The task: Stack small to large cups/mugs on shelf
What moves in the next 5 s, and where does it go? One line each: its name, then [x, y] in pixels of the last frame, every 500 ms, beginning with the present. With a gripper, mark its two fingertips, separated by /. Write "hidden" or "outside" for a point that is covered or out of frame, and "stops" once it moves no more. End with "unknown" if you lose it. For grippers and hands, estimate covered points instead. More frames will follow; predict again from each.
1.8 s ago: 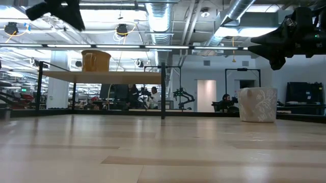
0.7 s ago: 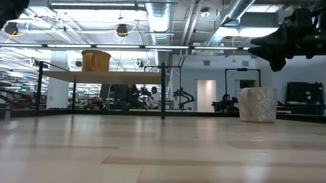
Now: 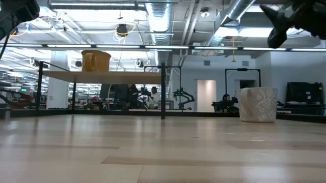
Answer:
robot's right gripper: outside/[259, 7] outside/[262, 0] outside [236, 37]/[244, 44] [236, 53]/[250, 61] [223, 70]/[238, 77] [222, 87]/[237, 92] [244, 91]/[261, 93] [262, 75]/[280, 76] [243, 73]/[261, 76] [242, 84]/[258, 86]

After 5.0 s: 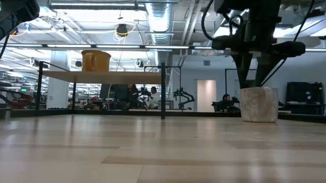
white floral-patterned mug: [259, 105] [259, 105] [259, 105] [259, 105] [259, 105] [259, 105] [259, 105] [259, 105] [254, 98] [248, 90] [242, 81]
robot's right gripper: [242, 84]/[258, 86] [265, 82]/[282, 81] [256, 82]/[273, 81] [260, 89]/[277, 88] [256, 89]/[273, 89] [256, 89]/[273, 89] [259, 90]/[273, 89] [259, 92]/[271, 92] [263, 98]/[273, 98] [263, 98]/[269, 98] [251, 75]/[256, 75]

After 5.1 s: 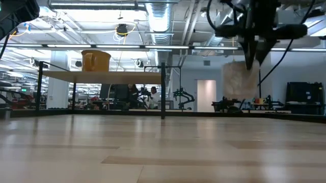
white floral-patterned mug: [240, 80] [213, 56] [187, 33] [167, 20] [148, 22] [134, 28] [140, 40] [145, 51] [148, 56] [149, 59] [150, 60]
robot's right gripper: [249, 69]/[254, 69] [225, 42]/[229, 43] [191, 23]/[194, 26] [177, 9]/[180, 13] [149, 11]/[152, 14] [135, 25]/[138, 28] [140, 38]/[143, 40] [147, 42]/[150, 44] [150, 46]/[154, 48] [152, 53]/[155, 55] [150, 53]/[156, 55]

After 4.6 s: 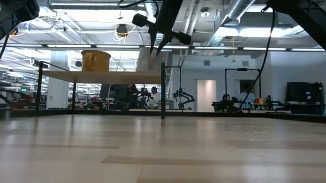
robot's right gripper: [152, 53]/[155, 55] [150, 53]/[156, 55] [146, 51]/[151, 53] [147, 52]/[153, 55] [147, 53]/[152, 55] [145, 52]/[150, 54] [144, 51]/[149, 54] [143, 51]/[148, 54] [141, 50]/[150, 55] [139, 48]/[149, 54] [142, 51]/[152, 57]

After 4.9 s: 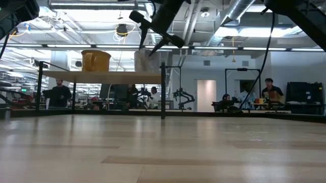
white floral-patterned mug: [147, 62] [146, 62] [145, 62] [145, 62] [145, 62] [145, 62] [145, 62] [145, 62] [145, 62] [142, 61] [138, 61]
robot's right gripper: [140, 49]/[150, 55] [139, 49]/[149, 55] [138, 48]/[147, 53] [138, 48]/[146, 53] [140, 47]/[148, 52] [147, 47]/[155, 51] [149, 44]/[158, 48] [164, 49]/[172, 52] [158, 56]/[167, 58] [155, 55]/[163, 58] [152, 54]/[160, 57]

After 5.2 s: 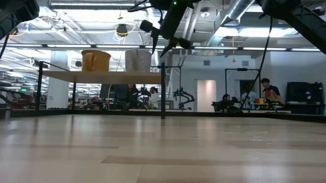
robot's right gripper: [152, 54]/[160, 57] [150, 52]/[158, 56] [146, 48]/[154, 53] [145, 48]/[152, 52] [138, 50]/[145, 55] [132, 45]/[139, 50] [149, 38]/[157, 42] [184, 41]/[192, 41] [194, 55]/[203, 53] [214, 48]/[222, 46] [217, 2]/[224, 6]

